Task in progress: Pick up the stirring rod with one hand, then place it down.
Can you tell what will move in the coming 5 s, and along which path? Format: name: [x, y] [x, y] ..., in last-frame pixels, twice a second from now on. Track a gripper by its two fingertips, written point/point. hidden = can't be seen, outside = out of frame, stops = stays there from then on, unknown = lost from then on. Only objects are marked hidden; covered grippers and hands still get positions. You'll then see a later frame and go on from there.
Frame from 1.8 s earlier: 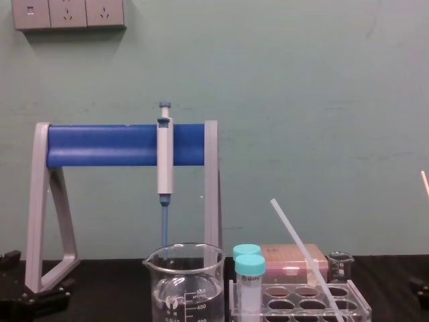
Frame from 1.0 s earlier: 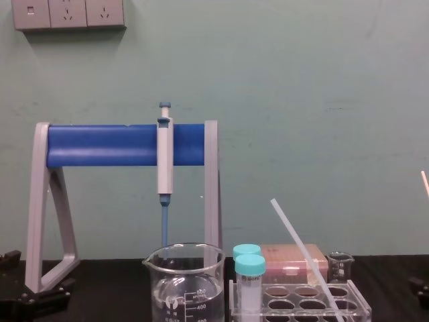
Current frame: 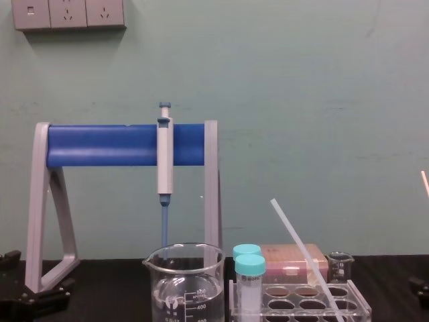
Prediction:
right black gripper: [412, 284]/[428, 252] [411, 284]/[428, 252] [401, 270]/[428, 239] [377, 257]/[411, 226] [348, 249]/[381, 220] [325, 246]/[355, 218] [304, 243]/[331, 217] [282, 241]/[307, 215] [277, 241]/[301, 216] [271, 242]/[295, 216] [275, 237]/[290, 220]

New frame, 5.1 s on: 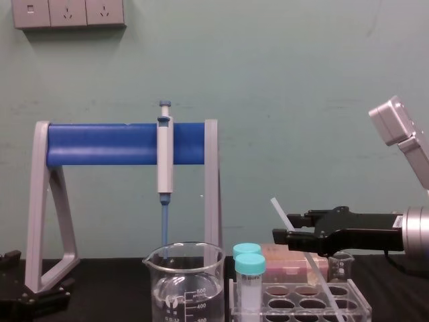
translucent white stirring rod: [311, 266] [317, 265] [317, 263] [315, 217] [319, 190] [333, 192] [344, 194] stops
right black gripper: [276, 236]/[289, 221] [284, 231]/[289, 225] [284, 229]/[288, 223] [286, 178]/[292, 173] [295, 148]/[302, 144] [311, 149]/[318, 144] [324, 150]/[332, 144] stops

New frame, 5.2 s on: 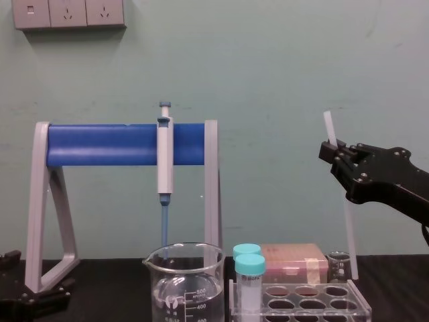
translucent white stirring rod: [345, 195] [345, 195] [340, 198] [333, 201] [321, 211] [315, 231] [317, 246] [321, 255] [320, 254] [311, 266] [311, 266]
right black gripper: [324, 152]/[331, 146] [324, 152]/[331, 146] [319, 156]/[326, 151] [313, 162]/[320, 156] [302, 172]/[309, 166] [295, 191]/[302, 185] [294, 206]/[301, 200] [300, 214]/[307, 209] [298, 213]/[306, 207] [287, 216]/[308, 201] [281, 218]/[315, 195]

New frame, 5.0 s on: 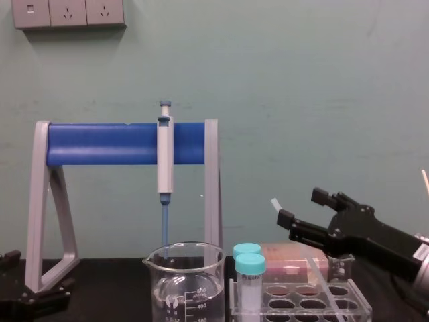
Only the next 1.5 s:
right black gripper: [281, 218]/[315, 195] [304, 172]/[351, 156] [324, 213]/[349, 202] [345, 254]/[347, 248]

